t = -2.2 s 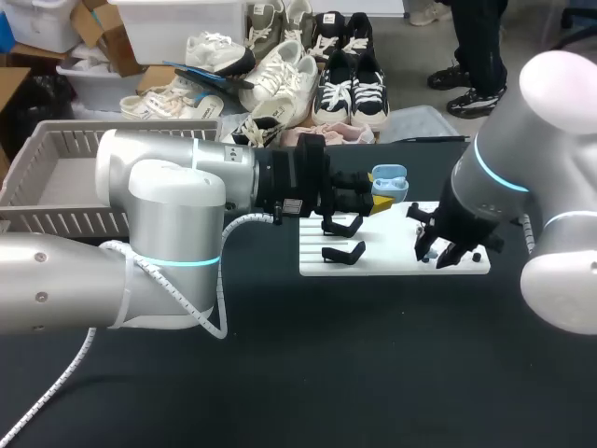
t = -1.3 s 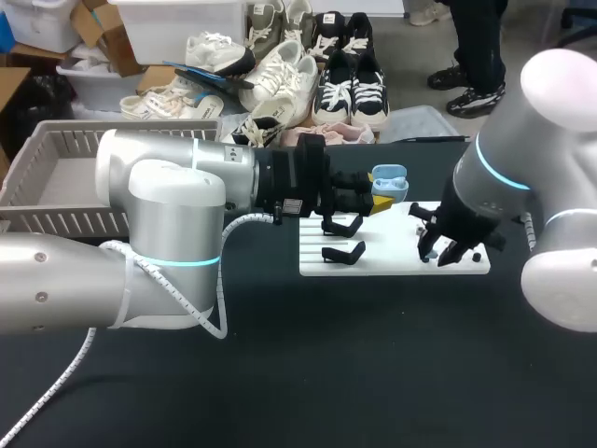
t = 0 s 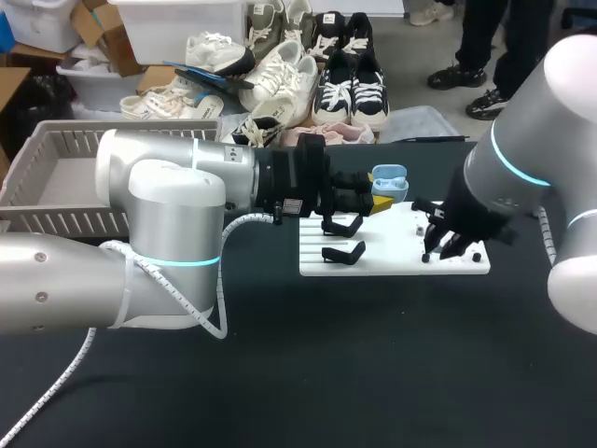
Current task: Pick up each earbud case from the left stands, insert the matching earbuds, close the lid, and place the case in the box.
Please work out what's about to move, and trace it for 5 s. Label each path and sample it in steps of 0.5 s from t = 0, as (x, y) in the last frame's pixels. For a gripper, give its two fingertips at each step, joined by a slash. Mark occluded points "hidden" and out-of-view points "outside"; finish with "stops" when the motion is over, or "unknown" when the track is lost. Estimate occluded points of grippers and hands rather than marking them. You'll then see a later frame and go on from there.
light blue earbud: (436, 249) hidden hidden hidden (391, 187) (390, 181) stops
robot's right gripper: (433, 251)/(441, 254) (441, 266)/(450, 265) (425, 255)/(433, 251) (408, 219)/(416, 215) (395, 187)/(402, 182) (389, 174)/(396, 170) (387, 174)/(394, 169) (384, 176)/(391, 171) stops

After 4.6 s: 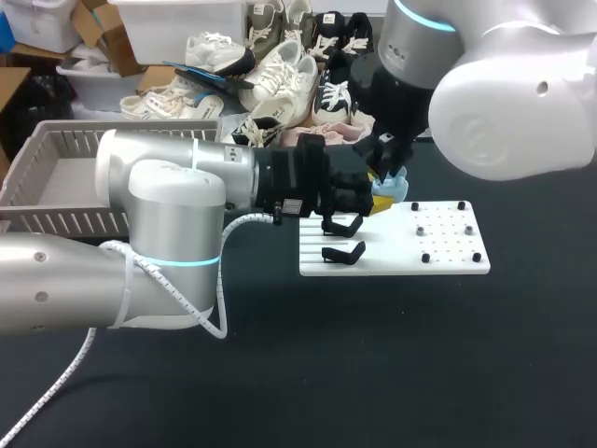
robot's right gripper: (381, 177)/(388, 172) (381, 178)/(389, 174) (384, 179)/(392, 175) (385, 181)/(392, 177) (382, 180)/(389, 175) (382, 184)/(389, 179) (380, 186)/(392, 179) (377, 172)/(392, 163) (391, 142)/(407, 135) (393, 153)/(408, 147) (393, 161)/(408, 155)

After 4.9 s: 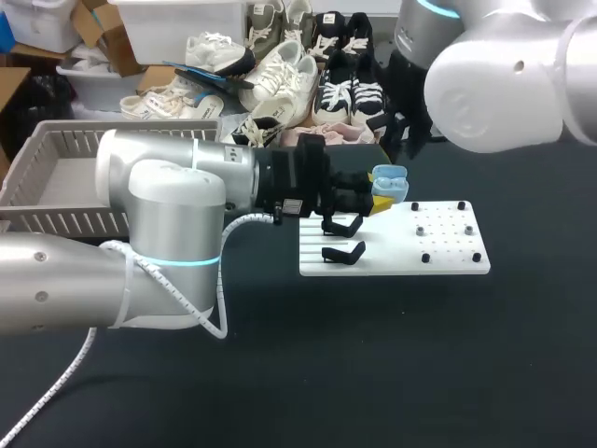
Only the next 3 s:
light blue earbud case: (390, 184) (390, 188) (390, 188) (354, 167) (264, 143) (189, 144) (163, 159)
robot's left gripper: (387, 188)/(390, 201) (387, 188)/(390, 201) (387, 189)/(390, 201) (351, 167)/(356, 180) (260, 139)/(266, 151) (180, 148)/(188, 158) (158, 163)/(166, 172)
robot's right gripper: (393, 160)/(408, 154) (392, 165)/(408, 160) (400, 166)/(416, 162) (435, 183)/(453, 181) (449, 191)/(467, 192) (434, 193)/(453, 196) (415, 197)/(433, 200)

